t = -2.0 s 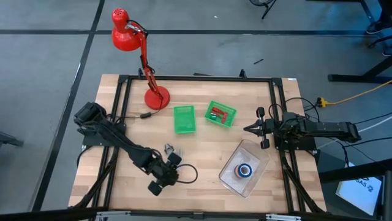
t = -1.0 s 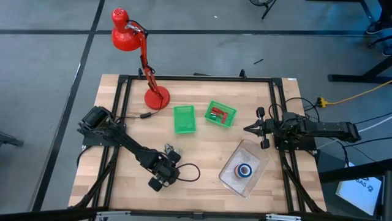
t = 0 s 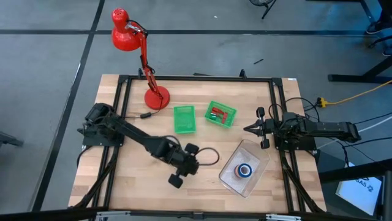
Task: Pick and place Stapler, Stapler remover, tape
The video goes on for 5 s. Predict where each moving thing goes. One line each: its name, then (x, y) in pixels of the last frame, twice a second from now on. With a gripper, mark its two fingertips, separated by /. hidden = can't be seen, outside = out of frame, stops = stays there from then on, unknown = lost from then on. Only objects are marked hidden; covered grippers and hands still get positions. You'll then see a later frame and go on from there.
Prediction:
robot's left gripper: (194, 170)/(193, 173) (212, 141)/(211, 144) (216, 112)/(216, 114) (215, 112)/(215, 115) (219, 107)/(219, 114) (214, 102)/(215, 109) (203, 110)/(203, 117) (187, 129)/(189, 136) (178, 154)/(182, 160) (173, 166)/(177, 172) (177, 165)/(182, 170)

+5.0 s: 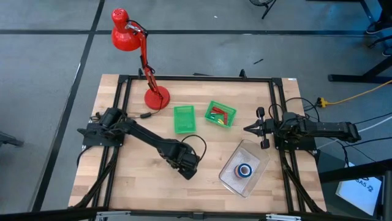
robot's left gripper: (177, 165)/(182, 170) (176, 164)/(180, 168) (177, 168)/(177, 168) (177, 167)/(177, 167) (174, 167)/(176, 169) (172, 167)/(176, 172) (173, 168)/(175, 170) (174, 170)/(174, 171) (177, 172)/(177, 172) (189, 163)/(189, 163) (196, 150)/(196, 150)

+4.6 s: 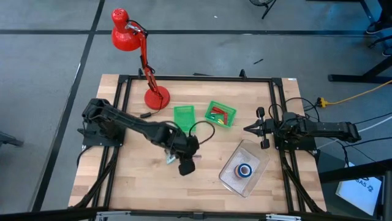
pink staple remover: (195, 156) hidden hidden hidden hidden hidden (186, 122) stops
robot's left gripper: (192, 160)/(192, 160) (196, 146)/(196, 146) (187, 116)/(187, 116) (180, 119)/(180, 119) (184, 116)/(185, 118) (188, 103)/(190, 108) (184, 117)/(186, 121) (168, 145)/(171, 148) (163, 155)/(167, 158) (168, 153)/(171, 155) (169, 155)/(170, 157)

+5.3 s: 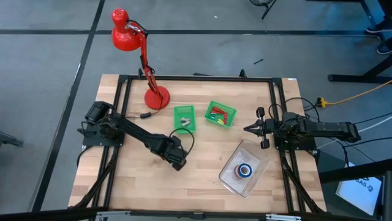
robot's left gripper: (171, 156)/(172, 157) (177, 155)/(178, 155) (184, 127)/(184, 128) (184, 115)/(185, 115) (182, 114)/(183, 115) (172, 111)/(176, 114) (167, 103)/(171, 106) (171, 116)/(175, 119) (169, 141)/(172, 144) (177, 158)/(179, 161) (184, 167)/(186, 170)

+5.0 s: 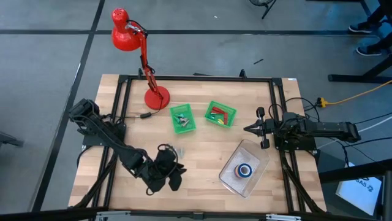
robot's left gripper: (184, 167)/(186, 170) (185, 167)/(187, 170) (186, 165)/(188, 169) (183, 158)/(186, 161) (172, 154)/(176, 155) (173, 152)/(177, 152) (174, 153)/(175, 153) (177, 155)/(177, 155) (183, 143)/(183, 143) (183, 121)/(183, 121) (178, 109)/(178, 109)

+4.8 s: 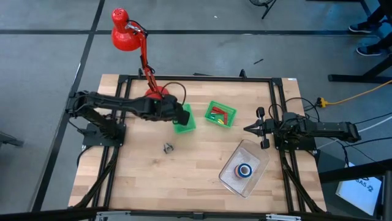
robot's left gripper: (179, 113)/(179, 113) (178, 106)/(178, 106) (176, 102)/(179, 103) (174, 99)/(177, 101) (171, 107)/(175, 108) (171, 128)/(174, 130) (167, 151)/(170, 153) (162, 168)/(166, 170) (169, 167)/(174, 171) (171, 164)/(174, 167) (168, 158)/(171, 161)

